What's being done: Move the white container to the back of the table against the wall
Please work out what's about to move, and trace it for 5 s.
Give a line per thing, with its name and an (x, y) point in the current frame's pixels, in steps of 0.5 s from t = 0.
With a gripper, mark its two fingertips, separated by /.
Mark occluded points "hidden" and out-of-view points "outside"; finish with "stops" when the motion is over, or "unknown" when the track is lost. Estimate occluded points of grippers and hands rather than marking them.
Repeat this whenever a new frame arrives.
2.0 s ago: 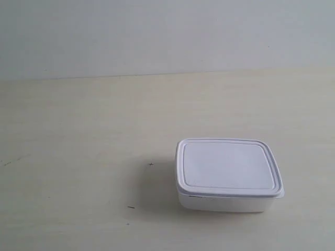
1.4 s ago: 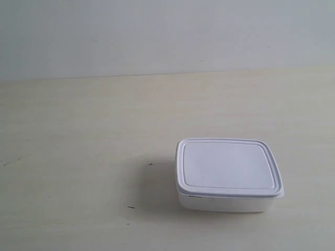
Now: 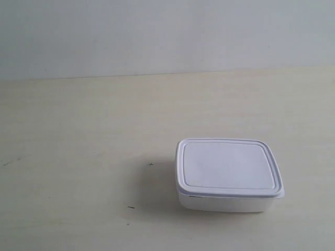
white lidded container: (229, 175) (229, 175) (229, 175) (229, 175) (229, 175) (229, 175) (229, 175) (229, 175) (226, 172) (222, 167) (216, 159)
robot's left gripper: outside outside outside outside (38, 110)/(38, 109) (115, 156)/(116, 155) (207, 219)/(208, 219) (216, 216)/(216, 216) (216, 214)/(216, 214) (200, 197)/(201, 197) (194, 178)/(194, 178)
robot's right gripper: outside (293, 192)/(293, 192) (275, 237)/(276, 237) (270, 220)/(270, 220) (260, 192)/(261, 193) (282, 212)/(283, 212) (305, 228)/(305, 228) (292, 223)/(292, 223) (282, 214)/(282, 214) (272, 202)/(272, 202) (263, 193)/(263, 193)

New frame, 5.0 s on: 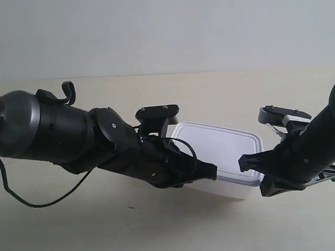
white lidded container: (216, 159) (209, 154) (210, 147) (211, 138) (208, 130) (207, 128) (206, 123) (206, 118) (206, 115) (208, 107) (206, 98)
robot's left gripper: (194, 178)/(194, 178) (200, 181)/(200, 181) (218, 174)/(218, 174) (221, 161)/(221, 161) (212, 145)/(212, 145) (213, 125)/(214, 125) (179, 121)/(179, 121) (182, 137)/(182, 137) (181, 133)/(181, 133) (184, 122)/(184, 122) (185, 114)/(186, 114)
robot's right gripper: (263, 193)/(263, 193) (250, 173)/(250, 173) (265, 177)/(265, 177) (264, 170)/(264, 170) (261, 178)/(261, 178) (245, 153)/(246, 153) (234, 147)/(235, 147) (228, 140)/(228, 140) (227, 139)/(228, 139) (221, 129)/(221, 129) (212, 115)/(212, 115)

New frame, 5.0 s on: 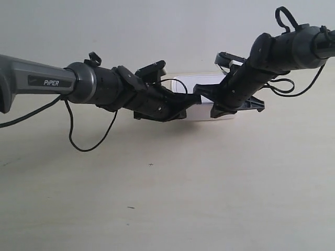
white lidded container: (206, 98) (204, 94) (203, 88) (201, 84) (200, 80) (200, 77) stops
robot's left gripper: (185, 114)/(186, 114) (189, 110)/(189, 110) (182, 103)/(182, 103) (178, 101)/(178, 101) (176, 97)/(177, 97) (147, 120)/(148, 120) (105, 131)/(106, 131) (80, 140)/(81, 140) (63, 143)/(64, 143) (11, 197)/(11, 197) outside
robot's right gripper: (212, 115)/(212, 115) (211, 114)/(211, 114) (205, 104)/(205, 104) (203, 103)/(203, 103) (200, 94)/(200, 94) (199, 89)/(199, 90) (200, 86)/(200, 86) (200, 89)/(200, 89) (198, 101)/(198, 101) (218, 90)/(218, 90) (258, 72)/(259, 72)

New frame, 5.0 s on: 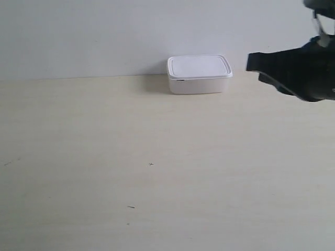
robot's right gripper: (258, 72)/(259, 72) outside outside outside outside outside outside outside outside outside outside

